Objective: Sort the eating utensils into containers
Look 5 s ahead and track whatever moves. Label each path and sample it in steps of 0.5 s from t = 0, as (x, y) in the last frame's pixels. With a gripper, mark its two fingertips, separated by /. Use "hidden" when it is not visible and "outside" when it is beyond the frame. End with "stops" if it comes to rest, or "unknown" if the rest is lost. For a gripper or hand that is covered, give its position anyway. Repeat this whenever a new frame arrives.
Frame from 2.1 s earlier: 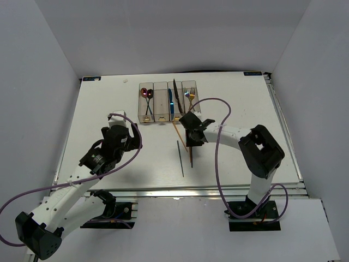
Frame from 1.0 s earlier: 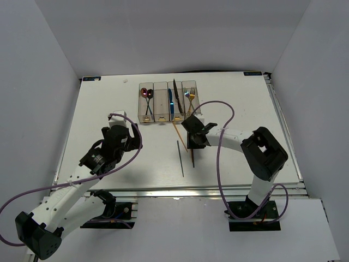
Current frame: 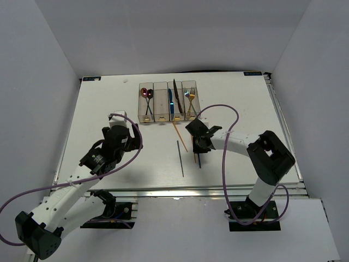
dark blue chopstick: (198, 150) (193, 144) (183, 139) (181, 139) (181, 139) (179, 135) (171, 117) (164, 100) (162, 99) (162, 101) (162, 103)
robot's left gripper: (120, 139)/(139, 137) (148, 138)/(163, 135) (181, 140)/(191, 138) (174, 136)/(186, 134) (171, 134)/(183, 132) (180, 130)/(180, 130) (158, 92)/(158, 92) (162, 92)/(163, 92) (148, 94)/(164, 90) (131, 105)/(148, 101) (158, 133)/(171, 132)
robot's right gripper: (197, 151)/(199, 151) (198, 150)/(198, 150) (182, 139)/(182, 139) (181, 139)/(181, 139) (181, 140)/(181, 140) (178, 138)/(181, 137) (190, 140)/(206, 141) (193, 148)/(209, 147) (190, 147)/(200, 146) (190, 140)/(192, 140) (195, 146)/(195, 146)

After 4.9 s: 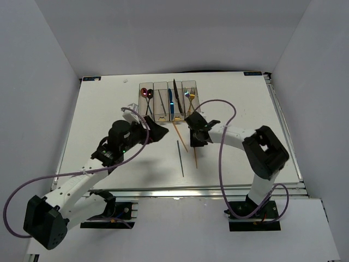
orange chopstick: (195, 150) (188, 147) (187, 146) (174, 123) (161, 99) (158, 103) stops
orange chopstick: (180, 136) (180, 136) (180, 136) (180, 136) (180, 136) (180, 136) (180, 136) (181, 138) (190, 147) (189, 148) (185, 145)
robot's left gripper: (155, 132)/(168, 130) (176, 136)/(187, 134) (187, 134)/(187, 134) (167, 90)/(167, 90) (158, 86)/(159, 86) (148, 88)/(163, 84) (136, 119)/(151, 116) (135, 131)/(149, 129) (140, 135)/(153, 132) (168, 140)/(177, 137) (174, 137)/(179, 134)
robot's right gripper: (194, 145)/(194, 145) (187, 141)/(187, 141) (186, 141)/(186, 141) (193, 138)/(208, 138) (197, 146)/(212, 146) (191, 146)/(203, 144) (180, 137)/(185, 136) (178, 132)/(179, 132) (188, 142)/(188, 142) (185, 138)/(185, 138) (180, 139)/(180, 139)

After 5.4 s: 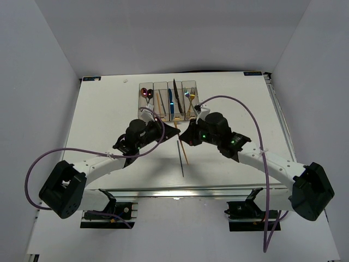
orange chopstick: (182, 142) (169, 119) (159, 100) (165, 103) (167, 105) stops
dark blue chopstick: (181, 159) (181, 159) (181, 159) (181, 159) (181, 159) (182, 163) (178, 153) (180, 146) (179, 144) (167, 120) (155, 95)
robot's left gripper: (179, 130)/(179, 130) (168, 97)/(168, 97) (157, 85)/(157, 85) (156, 93)/(165, 90) (130, 96)/(145, 92) (145, 141)/(155, 137) (162, 139)/(167, 141) (181, 148)/(187, 154) (187, 145)/(187, 145) (172, 109)/(172, 109) (156, 93)/(156, 93)
robot's right gripper: (179, 137)/(179, 137) (185, 134)/(200, 132) (194, 142)/(210, 141) (188, 148)/(203, 146) (178, 147)/(183, 146) (178, 151)/(178, 151) (173, 137)/(173, 137) (178, 127)/(178, 127) (178, 128)/(178, 128) (201, 123)/(217, 127) (205, 135)/(222, 137)

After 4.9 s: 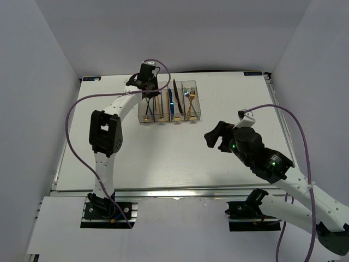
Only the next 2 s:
dark blue chopstick: (155, 96) (158, 99) (160, 104) stops
robot's left gripper: (156, 94)/(156, 94) (157, 92)/(162, 92) (138, 88)/(155, 85) (87, 122)/(108, 113) (83, 138)/(102, 129)
robot's right gripper: (205, 135)/(222, 137) (206, 135)/(222, 137) (211, 130)/(230, 131) (216, 134)/(236, 134) (218, 141)/(237, 140)

